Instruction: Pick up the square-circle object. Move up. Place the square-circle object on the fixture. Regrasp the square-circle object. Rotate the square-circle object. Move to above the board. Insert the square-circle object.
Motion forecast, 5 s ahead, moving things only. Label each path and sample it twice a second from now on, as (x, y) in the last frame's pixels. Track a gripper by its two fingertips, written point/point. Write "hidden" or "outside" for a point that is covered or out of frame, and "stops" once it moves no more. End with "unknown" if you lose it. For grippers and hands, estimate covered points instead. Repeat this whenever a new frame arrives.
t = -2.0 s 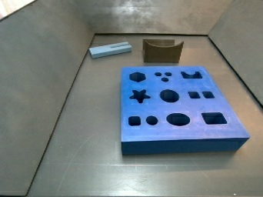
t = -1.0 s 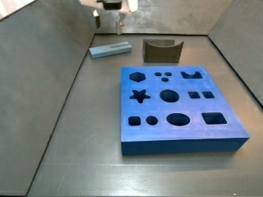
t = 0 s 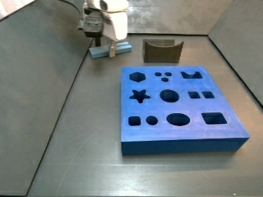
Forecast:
light blue two-pronged square-circle peg: (111, 50) (111, 50) (111, 50) (111, 51) (112, 51) (112, 47) (112, 39) (111, 26) (114, 18) (122, 19) (131, 20)
gripper: (112, 56)/(99, 49) (110, 59)/(99, 51) (121, 55)/(111, 47) (120, 53)/(116, 49) (121, 53)/(116, 49) (122, 52)/(117, 48) (122, 40)/(117, 37) (123, 27)/(117, 24) (122, 10)/(116, 7) (127, 9)/(119, 7) (140, 16)/(129, 15)

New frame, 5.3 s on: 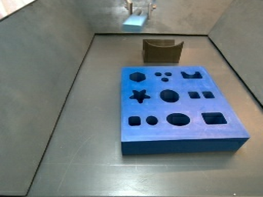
light blue two-pronged square-circle peg: (136, 21) (154, 11) (168, 3) (169, 2) (168, 10) (167, 30) (164, 44) stops
gripper: (147, 19)/(136, 19) (157, 20)/(145, 20) (174, 6)/(161, 8) (174, 5)/(161, 6) (172, 18)/(160, 18) (170, 41)/(159, 41) (177, 46)/(153, 45) (181, 27)/(155, 27) (177, 18)/(150, 16) (161, 17)/(134, 15) (144, 29)/(117, 27)

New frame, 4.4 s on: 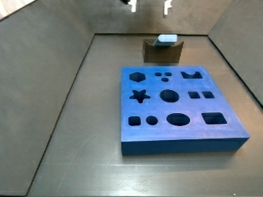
gripper: (164, 17)/(137, 16) (147, 23)/(120, 21) (141, 44)/(116, 38) (139, 47)/(119, 35) (137, 48)/(123, 31) (135, 48)/(128, 25) (130, 48)/(131, 21) (128, 48)/(131, 21) (128, 47)/(130, 21) (136, 47)/(136, 20) (144, 47)/(145, 20)

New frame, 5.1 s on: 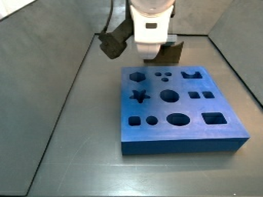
gripper: (146, 47)/(146, 20) (151, 47)/(152, 21) (155, 48)/(156, 21) (159, 48)/(160, 21) (162, 48)/(162, 21) (162, 48)/(163, 21) (162, 48)/(163, 21) (162, 48)/(163, 21) (162, 48)/(163, 21) (162, 48)/(163, 21) (162, 42)/(163, 26)

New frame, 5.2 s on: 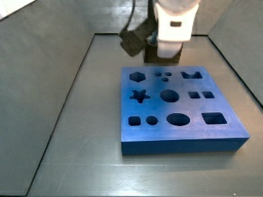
light blue two-pronged square-circle peg: (163, 39) hidden hidden hidden hidden (122, 3) (119, 6) (118, 7) (117, 8) (117, 8) (116, 9)
gripper: (161, 37)/(161, 25) (149, 18)/(149, 5) outside outside outside outside outside outside outside stops

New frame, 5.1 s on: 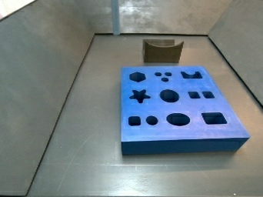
light blue two-pronged square-circle peg: (115, 9) (116, 20) (116, 30) (116, 38) stops
gripper: outside (110, 10)/(122, 10) (111, 24)/(123, 24) (111, 24)/(123, 24) (106, 24)/(129, 25) (103, 9)/(131, 9) (101, 3)/(130, 1) (102, 5)/(128, 0) (106, 6)/outside (110, 7)/outside (115, 7)/outside

